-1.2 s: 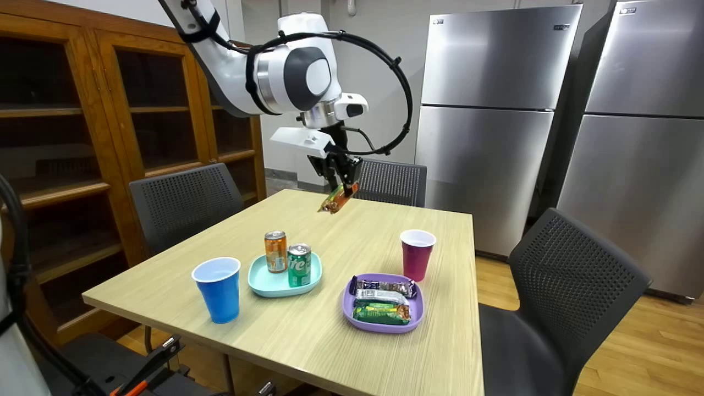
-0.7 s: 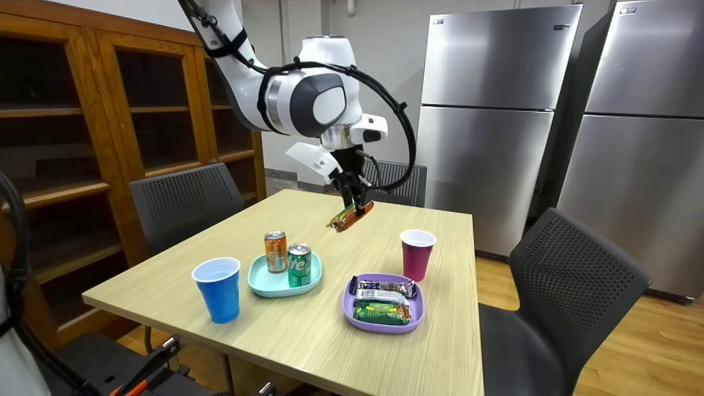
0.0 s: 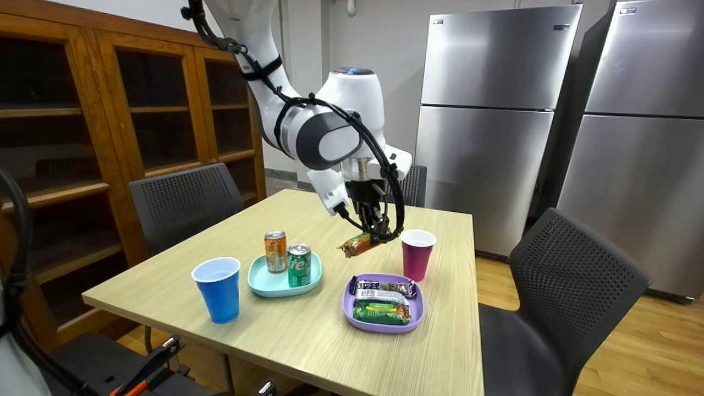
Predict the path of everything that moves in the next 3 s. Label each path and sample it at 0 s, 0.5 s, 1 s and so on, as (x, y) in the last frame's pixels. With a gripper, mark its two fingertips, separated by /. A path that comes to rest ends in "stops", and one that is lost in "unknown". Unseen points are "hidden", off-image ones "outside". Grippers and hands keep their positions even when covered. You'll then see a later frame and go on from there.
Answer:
orange snack bar: (363, 242) (367, 261) (371, 279) (375, 293) (377, 298) stops
gripper: (376, 243)/(367, 233) (381, 271)/(375, 259) (383, 291)/(377, 279) (385, 296)/(380, 283) (388, 299)/(380, 280) (386, 273)/(372, 248) (367, 247)/(348, 226)

